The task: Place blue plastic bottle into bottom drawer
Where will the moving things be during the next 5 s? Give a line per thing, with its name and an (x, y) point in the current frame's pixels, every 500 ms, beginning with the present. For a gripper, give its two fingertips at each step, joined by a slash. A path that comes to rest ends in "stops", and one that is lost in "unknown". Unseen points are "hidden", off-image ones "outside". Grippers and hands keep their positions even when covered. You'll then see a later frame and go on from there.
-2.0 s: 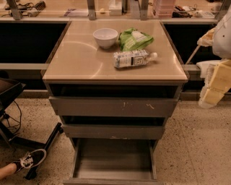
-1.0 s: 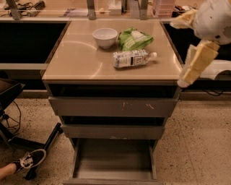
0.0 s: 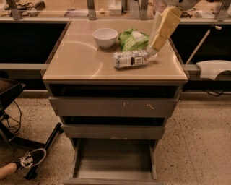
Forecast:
robot gripper: (150, 52)/(141, 0) (149, 52)/(142, 5) (148, 48)/(141, 4) (145, 42)/(138, 1) (144, 39)/(136, 0) (138, 60)/(132, 25) (136, 66)/(131, 34) (134, 69)/(128, 39) (131, 72)/(126, 44) (129, 70)/(125, 47) (127, 69)/(125, 50)

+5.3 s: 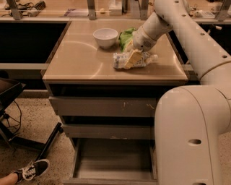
clear plastic bottle: (134, 60) (144, 55) (161, 46) (179, 42) (185, 51) (187, 79) (185, 107) (187, 110) (181, 125) (174, 135) (162, 138)
robot gripper: (126, 68)/(125, 52) (134, 63)/(135, 46) (148, 54)/(152, 35) (160, 51)/(167, 28) (164, 60)/(171, 36) (166, 85)/(173, 64) (164, 112)/(171, 92) (166, 115)/(174, 95) (161, 129)/(168, 111) (156, 138)/(164, 122) (146, 141)/(153, 127)

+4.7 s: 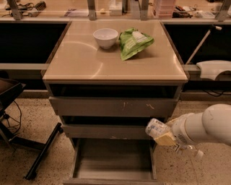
clear plastic bottle: (172, 138) (157, 139) (141, 139) (131, 141) (131, 146) (132, 158) (129, 164) (132, 165) (132, 166) (133, 162) (132, 162)
robot gripper: (155, 141)/(163, 126) (142, 141)/(149, 127) (128, 141)/(135, 129) (120, 144)/(126, 132) (121, 150)/(126, 138) (121, 159)/(127, 148) (118, 166)/(124, 155) (122, 166)/(128, 156) (123, 166)/(129, 156) (124, 162)/(130, 153) (123, 161)/(129, 152)

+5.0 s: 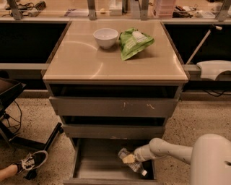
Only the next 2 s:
clear plastic bottle: (132, 162) (129, 166) stops
gray drawer: (114, 161) (114, 162) (114, 165) stops
robot gripper: (123, 161)/(129, 152) (120, 165)/(126, 157) (121, 167)/(126, 159) stops

